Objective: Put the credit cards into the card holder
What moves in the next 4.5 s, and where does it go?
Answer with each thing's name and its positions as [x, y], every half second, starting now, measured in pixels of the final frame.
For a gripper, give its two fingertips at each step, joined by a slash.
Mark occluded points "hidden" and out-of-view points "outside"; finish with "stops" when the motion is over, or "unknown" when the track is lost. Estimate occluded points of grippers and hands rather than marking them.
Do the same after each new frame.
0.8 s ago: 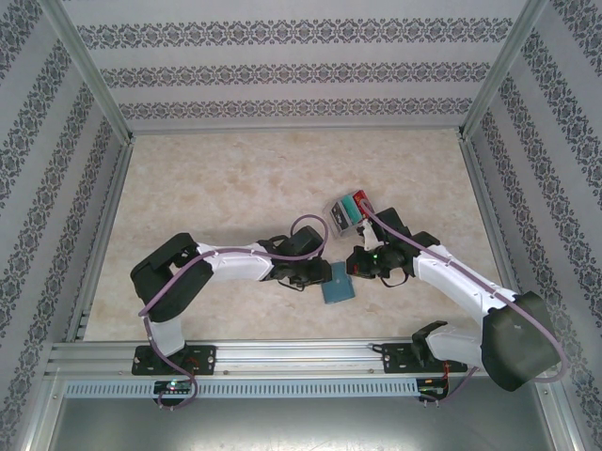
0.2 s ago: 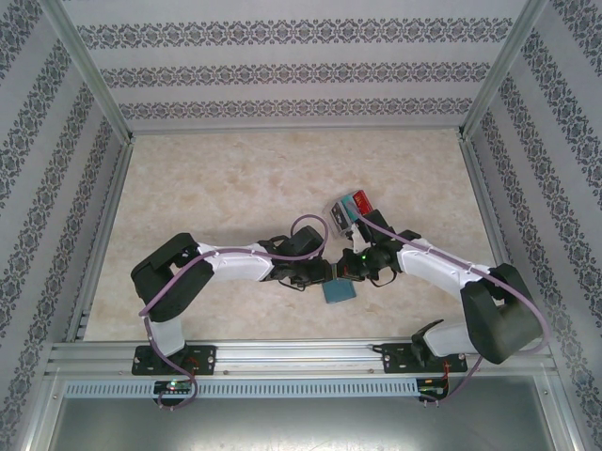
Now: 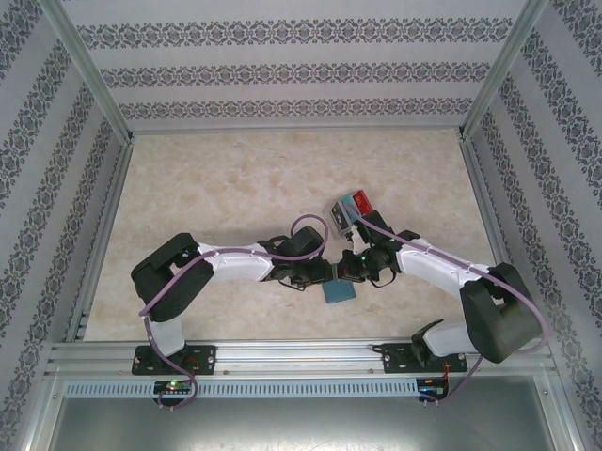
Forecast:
robot's left gripper: [320, 280]/[329, 278] [320, 280]/[329, 278] [320, 281]/[329, 279] [321, 281]/[329, 279] [318, 280]/[328, 277] [255, 228]/[289, 223] [155, 226]/[190, 216] [171, 216]/[205, 214] stops
robot's right gripper: [339, 277]/[339, 277] [339, 278]/[339, 278] [337, 279]/[337, 279] [337, 280]/[337, 280] [336, 277]/[346, 279] [400, 213]/[429, 219] [404, 210]/[431, 213] [396, 210]/[428, 214] [398, 205]/[430, 209] [398, 205]/[430, 209]

